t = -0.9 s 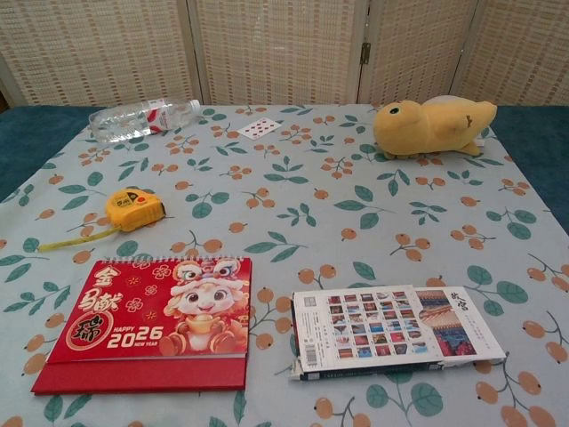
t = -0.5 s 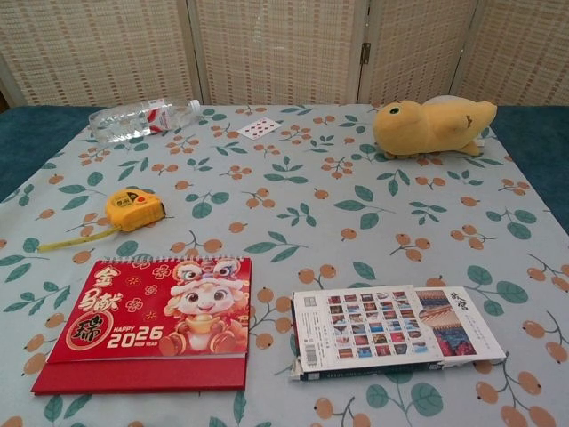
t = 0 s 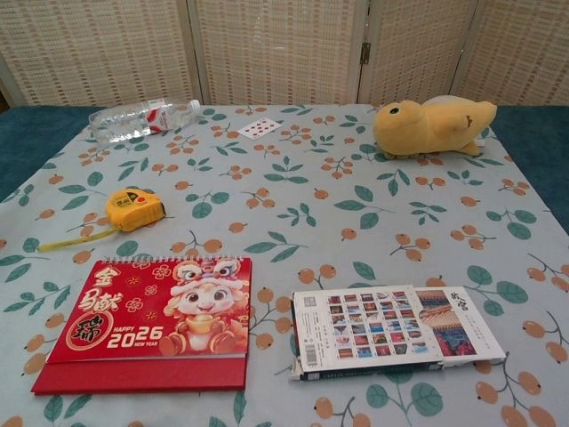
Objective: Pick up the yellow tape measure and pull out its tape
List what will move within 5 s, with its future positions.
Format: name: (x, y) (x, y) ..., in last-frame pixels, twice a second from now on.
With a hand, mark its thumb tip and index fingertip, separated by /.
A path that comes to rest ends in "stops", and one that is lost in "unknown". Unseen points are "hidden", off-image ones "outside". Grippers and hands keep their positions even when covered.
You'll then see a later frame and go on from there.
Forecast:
yellow tape measure: (134, 209) (134, 209) (134, 209) (133, 207) (135, 206) (135, 206) (136, 206) (142, 205) (168, 180) (208, 141) (244, 126)
left robot hand: outside (40, 198)/(79, 101) (122, 214)/(161, 134) (124, 225)/(158, 152) (124, 224)/(153, 158) (123, 226)/(152, 179) (126, 222)/(154, 181) (133, 222)/(157, 181) (161, 200)/(179, 157) (203, 165)/(213, 117) (240, 152)/(244, 102)
right robot hand: outside outside outside outside outside outside outside outside outside (446, 125)/(415, 21) (379, 119)/(356, 24)

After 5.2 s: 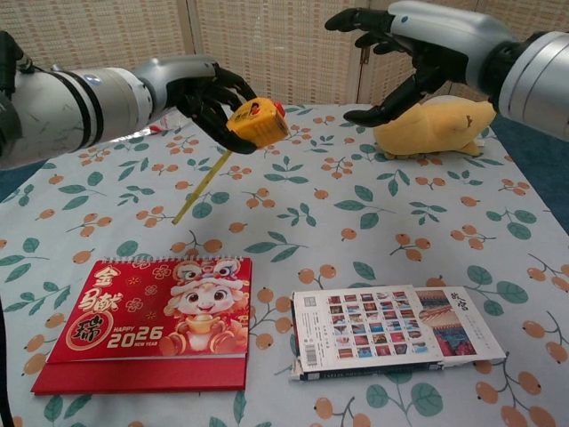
yellow tape measure: (258, 123) (269, 118) (275, 115) (276, 115) (276, 116) (271, 114) (264, 111) (264, 107) (258, 110) (227, 125) (194, 142)
left robot hand: (253, 149)/(255, 99) (266, 143)/(263, 94) (274, 140)/(270, 92) (276, 140)/(271, 92) (276, 141)/(271, 93) (270, 138)/(263, 93) (263, 135)/(254, 90) (264, 131)/(254, 86) (257, 134)/(249, 90) (227, 148)/(220, 104) (193, 164)/(190, 123)
right robot hand: (346, 116)/(326, 26) (314, 118)/(302, 29) (296, 115)/(287, 27) (289, 115)/(280, 29) (284, 121)/(278, 35) (292, 111)/(288, 30) (305, 97)/(301, 24) (308, 86)/(302, 65) (315, 72)/(311, 67) (356, 42)/(350, 40) (424, 12)/(415, 8)

